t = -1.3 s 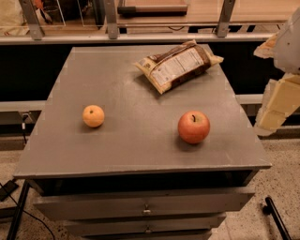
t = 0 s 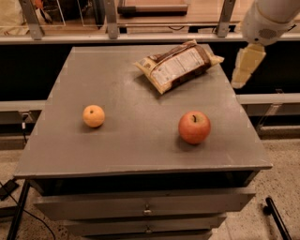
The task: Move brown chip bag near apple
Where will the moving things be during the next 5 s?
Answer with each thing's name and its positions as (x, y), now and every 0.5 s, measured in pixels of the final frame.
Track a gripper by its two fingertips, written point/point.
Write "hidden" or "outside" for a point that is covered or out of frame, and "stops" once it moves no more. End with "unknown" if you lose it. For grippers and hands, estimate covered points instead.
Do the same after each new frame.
brown chip bag: (178, 67) (178, 67) (178, 67) (178, 67) (178, 67) (178, 67) (178, 67) (173, 64) (168, 64) (171, 61) (181, 56)
robot gripper: (236, 86)/(236, 28) (236, 79)/(241, 23) (230, 79)/(236, 22) (214, 78)/(219, 25) (205, 79)/(209, 29) (199, 79)/(202, 34) (193, 80)/(195, 39) (191, 69)/(194, 44) (187, 64)/(190, 46) (191, 58)/(194, 43) (198, 49)/(201, 36)

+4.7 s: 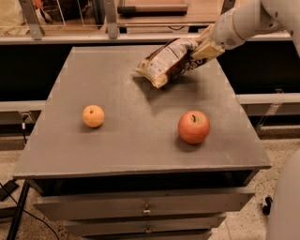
brown chip bag: (172, 60) (183, 56) (190, 57) (195, 60) (193, 67) (193, 76) (193, 82) (192, 83) (190, 83) (192, 90) (192, 92)
robot gripper: (192, 55)/(195, 41) (200, 48)/(203, 35) (207, 47)/(210, 36) (212, 48)/(216, 39) (212, 54)/(216, 45) (214, 64)/(218, 54) (216, 73)/(218, 61) (215, 73)/(218, 61) (214, 74)/(216, 61) (213, 91)/(217, 55) (218, 97)/(223, 49)

